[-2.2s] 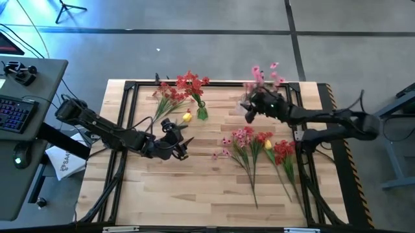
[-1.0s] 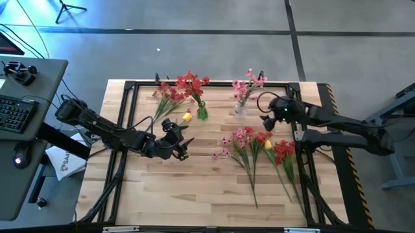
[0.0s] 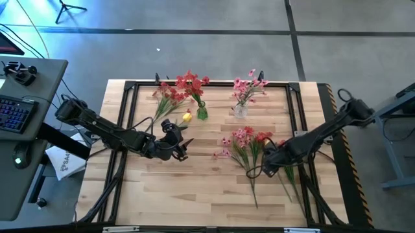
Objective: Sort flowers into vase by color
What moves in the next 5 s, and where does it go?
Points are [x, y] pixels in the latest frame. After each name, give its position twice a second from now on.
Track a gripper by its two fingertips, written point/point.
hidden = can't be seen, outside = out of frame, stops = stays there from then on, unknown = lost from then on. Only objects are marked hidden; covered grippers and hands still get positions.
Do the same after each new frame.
yellow tulip: [276, 166] [274, 165] [267, 165] [255, 168] [251, 162] [258, 133] [261, 111] [256, 105] [254, 102] [252, 99] [251, 97]
red flower bunch: [289, 170] [288, 169] [283, 168] [271, 164] stops
robot's left gripper: [188, 128]/[193, 138] [188, 128]/[193, 138] [188, 128]/[193, 138] [191, 131]/[195, 142] [213, 151]/[213, 163] [200, 133]/[202, 144] [194, 113]/[198, 123] [194, 115]/[199, 125] stops
robot's right gripper: [270, 166]/[276, 161] [273, 162]/[274, 161] [265, 166]/[265, 165] [248, 166]/[248, 166] [234, 167]/[234, 167] [256, 127]/[256, 127] [265, 104]/[265, 104] [252, 102]/[252, 102] [251, 99]/[251, 99] stops

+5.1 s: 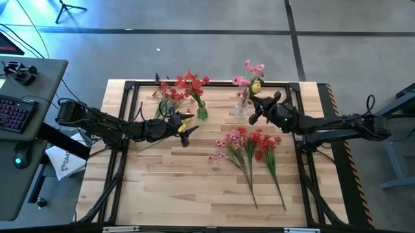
red flower bunch: [270, 164] [270, 164] [270, 164] [271, 165] [267, 163] [254, 155] [244, 153] [234, 151] [227, 152] [210, 140] [174, 104]
robot's left gripper: [194, 116]/[199, 126] [195, 117]/[199, 127] [194, 120]/[198, 130] [185, 124]/[190, 133] [190, 123]/[195, 133] [197, 136]/[199, 147] [213, 148]/[212, 160] [232, 147]/[230, 160] [233, 151]/[233, 155] [209, 133]/[209, 133] [197, 104]/[197, 104]
robot's right gripper: [250, 98]/[251, 97] [263, 109]/[271, 101] [268, 138]/[274, 130] [271, 167]/[278, 161] [264, 164]/[267, 160] [259, 159]/[259, 159] [244, 168]/[244, 168] [231, 154]/[231, 154] [227, 151]/[226, 151] [237, 135]/[239, 128] [232, 148]/[234, 140]

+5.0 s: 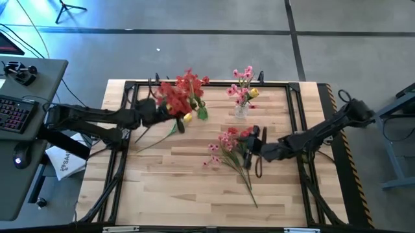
red flower bunch: [174, 104] [180, 97] [186, 90] [191, 86] [193, 89] [196, 89] [198, 92] [200, 94] [199, 93] [195, 87] [194, 87]
robot's left gripper: [197, 104]/[197, 104] [197, 94]/[197, 94] [199, 96]/[199, 96] [196, 95]/[196, 95] [191, 99]/[194, 103] [186, 99]/[189, 104] [179, 89]/[184, 92] [180, 109]/[183, 113] [200, 101]/[202, 103] [185, 89]/[186, 90] [182, 116]/[182, 118]

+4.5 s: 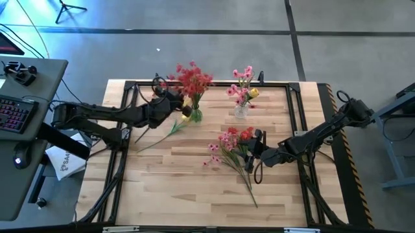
yellow tulip: [170, 133] [170, 133] [170, 133] [170, 133] [176, 134] [190, 137] [207, 146] [216, 147] [223, 145] [241, 133] [269, 111]
robot's left gripper: [185, 89]/[186, 90] [182, 116]/[182, 118] [162, 138]/[163, 141] [162, 137]/[165, 142] [166, 138]/[166, 138] [180, 140]/[180, 140] [200, 154]/[200, 154] [212, 152]/[212, 152] [213, 152]/[213, 152] [209, 144]/[210, 149] [209, 144]/[210, 149]
robot's right gripper: [234, 151]/[237, 143] [235, 154]/[237, 146] [240, 162]/[240, 154] [251, 166]/[252, 158] [250, 163]/[251, 154] [241, 160]/[243, 152] [221, 165]/[221, 155] [215, 157]/[216, 146] [212, 152]/[212, 147] [235, 129]/[236, 129] [258, 115]/[258, 115]

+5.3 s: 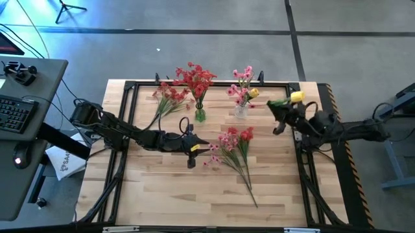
yellow tulip: [281, 103] [265, 93] [256, 89] [253, 96] stops
red flower bunch: [244, 151] [244, 151] [244, 151] [244, 151] [244, 151] [244, 151] [243, 150] [245, 148] [242, 142] [220, 151] [216, 160]
pink flower sprig: [232, 164] [232, 164] [232, 164] [232, 164] [232, 164] [232, 164] [232, 164] [230, 167] [228, 172] stops
robot's left gripper: [209, 144]/[210, 149] [210, 143]/[211, 149] [210, 143]/[211, 149] [210, 143]/[211, 149] [207, 145]/[207, 150] [189, 146]/[190, 151] [190, 147]/[191, 152] [189, 147]/[190, 152] [195, 150]/[195, 155] [214, 148]/[214, 156] [222, 152]/[219, 163]
robot's right gripper: [267, 102]/[267, 102] [256, 94]/[256, 94] [250, 93]/[251, 93] [246, 102]/[250, 98] [260, 118]/[266, 112] [257, 155]/[262, 151] [243, 165]/[247, 162] [259, 157]/[260, 157] [246, 158]/[246, 158] [226, 157]/[226, 157] [219, 162]/[219, 162]

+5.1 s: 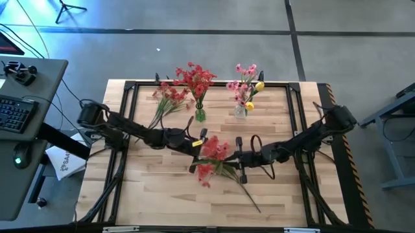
red flower bunch: [216, 162] [213, 153] [212, 148] [203, 139] [184, 115] [185, 92] [191, 89] [195, 87] [196, 88] [199, 95] [198, 94]
robot's left gripper: [220, 152]/[217, 163] [221, 149]/[218, 161] [224, 147]/[222, 157] [224, 151]/[224, 153] [195, 116]/[195, 117] [199, 96]/[199, 96] [199, 90]/[199, 90] [199, 89]/[200, 90] [194, 94]/[197, 98] [195, 102]/[199, 106] [188, 105]/[191, 110]
robot's right gripper: [219, 162]/[219, 162] [219, 155]/[219, 155] [217, 149]/[217, 149] [217, 150]/[217, 145] [230, 143]/[233, 136] [228, 144]/[231, 137] [228, 144]/[231, 137] [228, 145]/[230, 139] [227, 146]/[230, 140] stops

